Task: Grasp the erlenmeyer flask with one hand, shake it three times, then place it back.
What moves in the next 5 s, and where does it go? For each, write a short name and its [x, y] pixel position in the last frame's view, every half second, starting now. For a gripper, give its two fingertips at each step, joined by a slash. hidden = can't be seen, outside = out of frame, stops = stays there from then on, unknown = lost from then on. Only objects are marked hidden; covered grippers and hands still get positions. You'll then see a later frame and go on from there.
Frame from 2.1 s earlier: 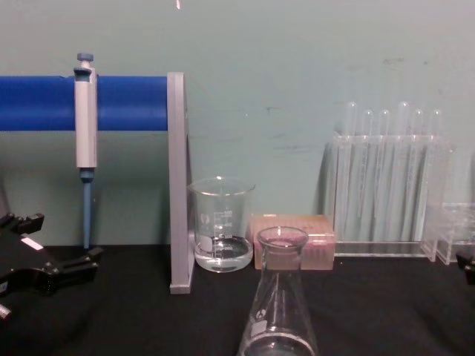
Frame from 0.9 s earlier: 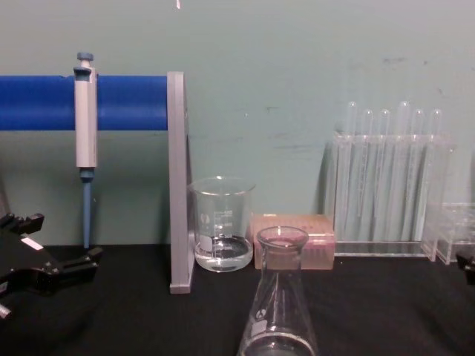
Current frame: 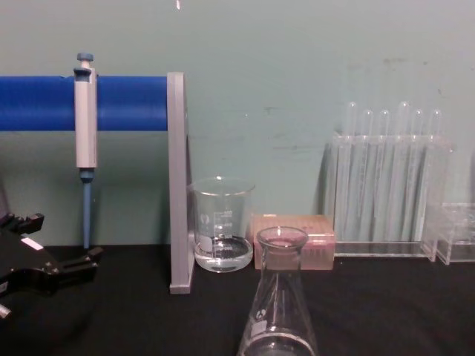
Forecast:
robot's right gripper: outside outside [444, 323]/outside [394, 326]/[437, 281] [350, 323]/[391, 278] [311, 311]/[352, 270] [270, 299]/[312, 261] [248, 288]/[292, 252] [236, 280]/[282, 245] [236, 280]/[282, 245] [239, 276]/[277, 248]

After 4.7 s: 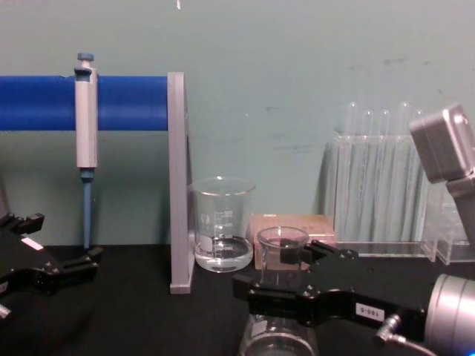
glass erlenmeyer flask: [279, 315] [279, 315] [279, 315] [281, 306] [286, 285] [290, 272] [290, 270] [278, 279] [274, 281] [288, 271] [335, 246]
robot's right gripper: [236, 280]/[282, 245] [244, 272]/[272, 251] [249, 269]/[269, 253] [250, 263]/[271, 247] [258, 228]/[280, 215] [263, 210]/[285, 197] [264, 210]/[286, 197] [244, 222]/[266, 206] [227, 234]/[249, 215] [256, 211]/[280, 196] [311, 189]/[337, 177]

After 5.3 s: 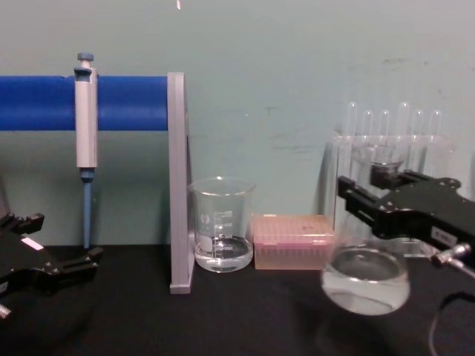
glass erlenmeyer flask: [369, 234] [405, 229] [363, 240] [321, 250] [296, 260] [287, 264] [327, 245] [378, 233] [384, 236] [357, 244] [324, 253]
robot's right gripper: [346, 180]/[374, 171] [383, 175]/[413, 167] [346, 180]/[374, 172] [294, 190]/[321, 178] [250, 205]/[277, 188] [251, 204]/[278, 187] [298, 185]/[325, 172] [359, 177]/[386, 168] [365, 180]/[393, 171] [331, 188]/[358, 177] [289, 197]/[316, 183]

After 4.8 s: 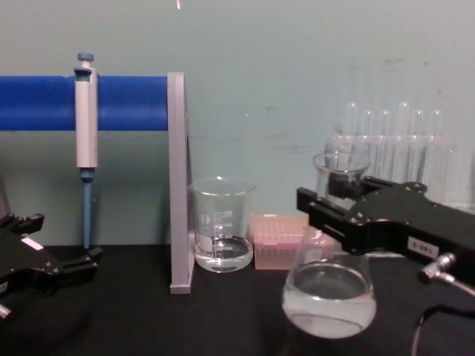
glass erlenmeyer flask: [332, 250] [311, 257] [304, 258] [299, 262] [292, 274] [282, 294] [278, 303] [279, 307] [280, 307] [280, 307] [280, 311]
robot's right gripper: [304, 192]/[330, 180] [277, 200]/[303, 185] [271, 198]/[298, 184] [268, 204]/[294, 189] [260, 218]/[285, 203] [249, 243]/[274, 226] [244, 256]/[269, 238] [246, 258]/[270, 240] stops

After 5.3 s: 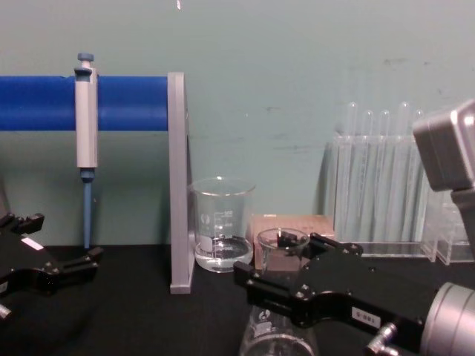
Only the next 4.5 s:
robot's right gripper: [239, 266]/[279, 237] [233, 272]/[286, 234] [233, 272]/[286, 234] [243, 268]/[295, 230] [260, 256]/[312, 219] [279, 253]/[330, 215] [312, 238]/[363, 203] [350, 207]/[406, 180] [368, 220]/[427, 196] [370, 240]/[428, 220]

